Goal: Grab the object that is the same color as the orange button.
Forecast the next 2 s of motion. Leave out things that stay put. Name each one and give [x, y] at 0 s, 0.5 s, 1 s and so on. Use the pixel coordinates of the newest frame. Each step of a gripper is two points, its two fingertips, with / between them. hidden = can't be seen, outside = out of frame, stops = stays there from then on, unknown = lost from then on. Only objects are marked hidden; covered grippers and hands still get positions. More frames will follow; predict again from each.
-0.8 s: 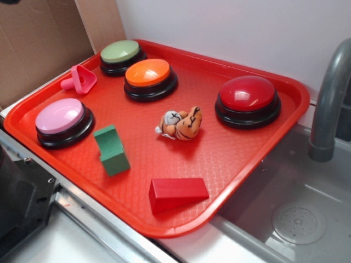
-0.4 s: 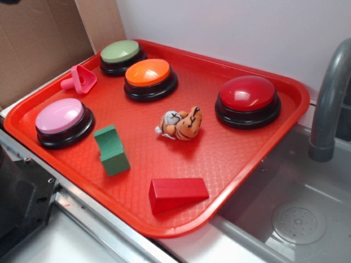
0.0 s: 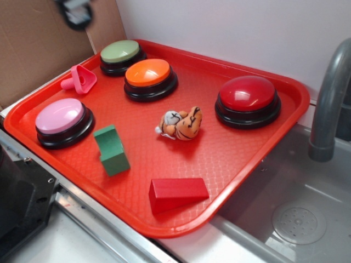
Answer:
orange plush tiger: [180, 124] [180, 124] [180, 124] [186, 122] [190, 118]
robot's right gripper: [74, 8]/[88, 30] [167, 61]/[155, 93] [175, 99]/[159, 133] [184, 126]/[169, 154] [193, 135]/[183, 153]

